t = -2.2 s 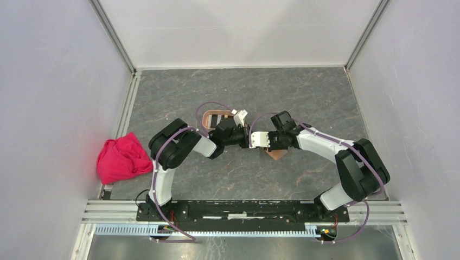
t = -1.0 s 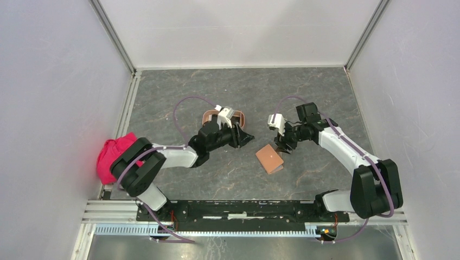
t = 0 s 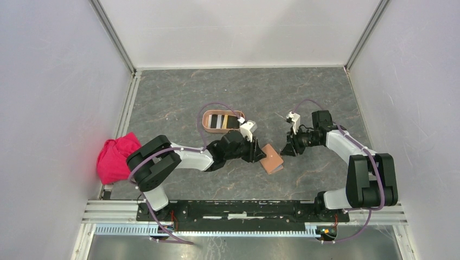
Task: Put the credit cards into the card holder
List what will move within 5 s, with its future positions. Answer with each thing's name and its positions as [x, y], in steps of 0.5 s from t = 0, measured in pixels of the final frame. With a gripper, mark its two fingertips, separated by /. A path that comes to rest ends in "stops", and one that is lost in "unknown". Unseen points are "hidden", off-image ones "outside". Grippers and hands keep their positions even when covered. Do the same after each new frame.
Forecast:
robot's right gripper: [280, 153]/[282, 150] [282, 150]/[283, 149] [283, 150]/[283, 150] [275, 154]/[275, 154] [273, 156]/[273, 156] [272, 155]/[272, 155] [272, 156]/[272, 156] [271, 157]/[271, 157] stops

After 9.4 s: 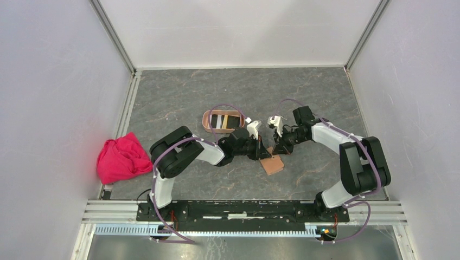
robot's left gripper: [271, 156]/[271, 156] [271, 156]/[271, 156] [271, 156]/[271, 156] [271, 156]/[271, 156] [271, 156]/[271, 156] [268, 156]/[268, 156] [257, 141]/[264, 145] [221, 131]/[237, 137] [205, 123]/[220, 129] [199, 125]/[214, 131] [197, 126]/[212, 132]
robot's right gripper: [272, 153]/[273, 152] [273, 155]/[273, 155] [272, 157]/[273, 156] [272, 157]/[272, 157] [272, 158]/[272, 158] [269, 162]/[269, 161] [287, 140]/[292, 129] [300, 133]/[315, 118] [307, 117]/[328, 104] stops

